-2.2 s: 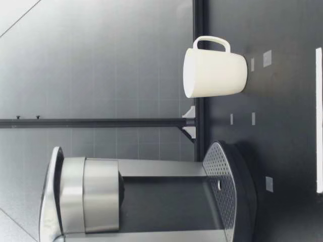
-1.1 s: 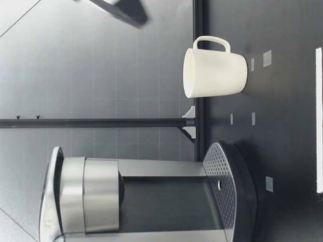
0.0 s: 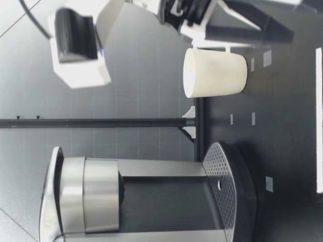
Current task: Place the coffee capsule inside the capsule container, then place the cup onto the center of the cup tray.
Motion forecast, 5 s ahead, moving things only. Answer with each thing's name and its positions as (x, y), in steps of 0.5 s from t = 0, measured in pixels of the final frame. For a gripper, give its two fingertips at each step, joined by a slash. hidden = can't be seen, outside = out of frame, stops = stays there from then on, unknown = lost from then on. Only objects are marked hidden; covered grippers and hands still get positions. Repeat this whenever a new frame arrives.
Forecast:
white coffee capsule: hidden hidden hidden hidden hidden hidden (304, 129) (177, 92) (157, 63) (140, 31) (141, 32)
left gripper: outside outside outside outside outside outside outside (32, 211)/(35, 214) (58, 178)/(61, 180) (72, 161)/(75, 162) (65, 169)/(67, 170)
right gripper: (322, 11)/(292, 37) (322, 47)/(312, 74) (322, 70)/(322, 97) (322, 88)/(322, 111) (322, 103)/(322, 120) (322, 115)/(322, 125) (322, 112)/(313, 120) (164, 87)/(165, 80) (145, 59)/(147, 53) (130, 25)/(133, 20) (132, 26)/(134, 20)

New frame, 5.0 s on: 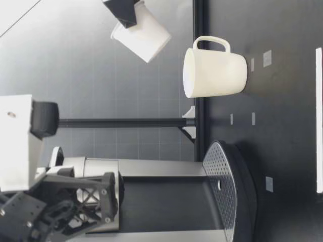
white coffee capsule: (141, 32) (140, 32) (139, 32) (133, 34) (128, 35) (123, 39) (67, 68) (23, 110) (24, 147) (38, 158) (50, 166)
silver coffee machine lid with handle: (63, 196) (62, 196) (58, 196) (49, 197) (39, 198) (31, 200) (28, 201) stops
left gripper: (65, 169)/(67, 170) (56, 175)/(58, 176) (38, 176)/(40, 178) (18, 180)/(20, 182) (1, 188)/(3, 189) outside outside outside outside outside outside
right gripper: (132, 26)/(134, 20) (130, 27)/(133, 21) (129, 27)/(132, 21) (124, 28)/(129, 21) (118, 29)/(127, 21) (112, 33)/(123, 23) (57, 63)/(69, 55) (13, 109)/(24, 102) (16, 151)/(24, 144) (34, 163)/(39, 155) (46, 171)/(51, 163)

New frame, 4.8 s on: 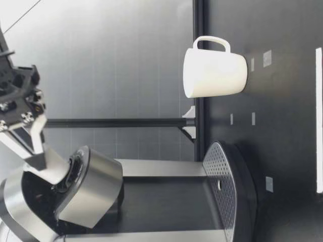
white coffee capsule: (47, 164) (55, 169) (61, 171) (62, 172) (63, 172) (67, 174) (67, 174) (67, 175) (67, 177) hidden hidden
silver coffee machine lid with handle: (28, 201) (28, 201) (28, 201) (28, 201) (28, 201) (28, 201) (28, 201) (28, 201) (33, 200) (42, 198) (51, 197)
right gripper: (43, 169)/(47, 161) (51, 173)/(56, 165) (61, 177)/(64, 169) (58, 177)/(60, 168) (52, 177)/(54, 170) (50, 179)/(54, 174) outside outside outside outside outside

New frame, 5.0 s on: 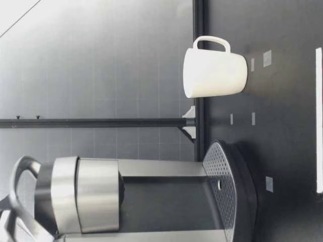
silver coffee machine lid with handle: (51, 197) (63, 196) stops
left gripper: (11, 196)/(13, 198) (35, 175)/(38, 177) (28, 175)/(31, 177) outside outside outside outside outside outside outside outside
right gripper: outside outside outside outside (78, 36)/(75, 37) (135, 23)/(127, 26) (168, 26)/(162, 32) (183, 34)/(176, 40) (196, 37)/(189, 43) (207, 40)/(200, 45) (207, 47)/(203, 48)

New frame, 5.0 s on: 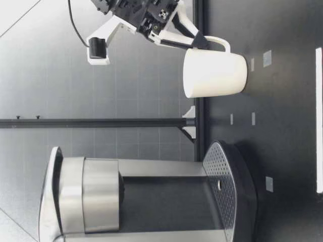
white mug: (215, 70) (210, 91) (182, 133) (167, 159) (185, 161) (193, 167) (193, 173) (194, 176) stops
right gripper: (207, 47)/(203, 48) (200, 66)/(198, 67) (177, 108)/(176, 107) (166, 137)/(166, 134) (181, 140)/(182, 138) (190, 146)/(192, 145) (189, 153)/(191, 150) (189, 157)/(192, 153) (185, 154)/(195, 145) (156, 136)/(164, 132) (122, 118)/(126, 114)

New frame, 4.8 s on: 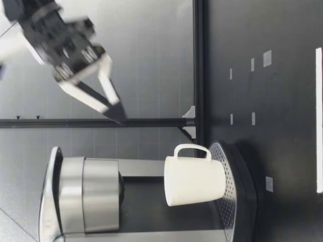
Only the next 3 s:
left gripper: outside outside (28, 194)/(30, 197) (33, 193)/(35, 196) (38, 192)/(40, 194) (35, 188)/(37, 191) (30, 184)/(33, 188)
right gripper: (123, 124)/(126, 120) (120, 109)/(125, 105) (118, 97)/(124, 93) (117, 97)/(123, 93) (116, 97)/(122, 93) (115, 98)/(121, 93) (113, 99)/(119, 94)

